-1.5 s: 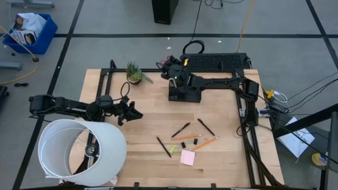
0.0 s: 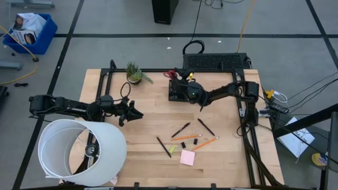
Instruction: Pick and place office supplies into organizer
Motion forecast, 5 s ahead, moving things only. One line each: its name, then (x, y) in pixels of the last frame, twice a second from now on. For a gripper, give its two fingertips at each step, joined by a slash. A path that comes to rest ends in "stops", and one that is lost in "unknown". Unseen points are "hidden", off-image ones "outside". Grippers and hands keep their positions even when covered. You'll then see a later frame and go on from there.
red-handled scissors: (173, 78) (172, 81) (172, 83) stops
robot's right gripper: (172, 71)/(175, 68) (174, 77)/(177, 73) (174, 83)/(177, 79) (175, 86)/(178, 82) (178, 86)/(182, 82) (183, 97)/(187, 92) (191, 116)/(193, 111) (196, 121)/(199, 116) (197, 122)/(200, 118) (197, 123)/(200, 119) (198, 121)/(199, 120)

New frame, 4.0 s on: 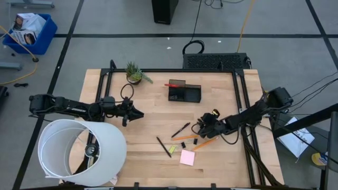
black pen: (206, 127) (206, 127) (206, 127) (201, 125) (194, 118) (191, 105) (191, 91) (186, 85) (181, 78) stops
robot's right gripper: (197, 122)/(200, 118) (197, 123)/(200, 119) (198, 121)/(199, 120) (193, 120)/(193, 119) (186, 113)/(187, 112) (185, 98)/(186, 97) (184, 84)/(185, 83) (174, 74)/(175, 73) (176, 68)/(177, 67) stops

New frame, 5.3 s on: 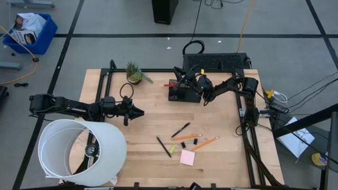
black binder clip: (195, 141) (195, 141) (195, 141) (195, 141) (195, 141) (195, 141) (195, 142) (194, 143) (191, 138) (184, 124) (178, 108)
robot's right gripper: (173, 68)/(174, 67) (176, 81)/(177, 79) (183, 116)/(183, 114) (191, 139)/(192, 135) (193, 143)/(195, 138) (193, 144)/(195, 139) (194, 145)/(196, 139) (194, 144)/(195, 140) (191, 138)/(192, 134) (180, 127)/(182, 123) (176, 107)/(177, 103)

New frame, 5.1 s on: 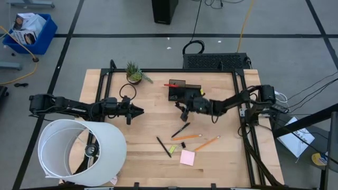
black binder clip: (177, 105) (176, 98) stops
black binder clip: (183, 145) (183, 145) (183, 145) (183, 145) (183, 145) (183, 145) (183, 145) (183, 145) (181, 143) (177, 135) (176, 116)
robot's right gripper: (175, 104)/(177, 101) (176, 96)/(178, 94) (175, 93)/(178, 90) (173, 105)/(175, 100) (179, 139)/(178, 133) (184, 146)/(182, 140) (184, 147)/(182, 141) (183, 148)/(181, 141) (182, 146)/(181, 141) (176, 135)/(176, 131) (172, 113)/(173, 109)

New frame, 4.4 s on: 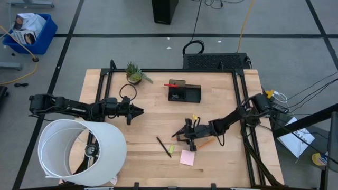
black binder clip: (177, 138) (177, 120) (176, 101) (175, 95) stops
robot's right gripper: (177, 139)/(176, 134) (172, 120)/(173, 115) (175, 96)/(179, 92) (175, 96)/(178, 92) (171, 106)/(173, 100) (174, 126)/(173, 121) (179, 131)/(178, 126) (186, 125)/(185, 121) (189, 123)/(188, 120) (189, 122)/(190, 117) (188, 125)/(188, 118)

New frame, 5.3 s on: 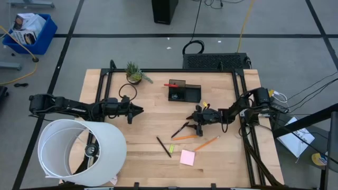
black retractable pen: (180, 129) (178, 128) (177, 127) (177, 128) (177, 128) (177, 128) (177, 129) (177, 131) (181, 129) (182, 117) (185, 101)
robot's right gripper: (187, 127)/(187, 121) (187, 127)/(187, 125) (186, 127)/(186, 127) (185, 130)/(185, 127) (183, 132)/(184, 126) (183, 131)/(183, 126) (183, 132)/(183, 128) (182, 131)/(182, 130) (181, 129)/(181, 128) (182, 118)/(182, 117) (186, 99)/(187, 99)

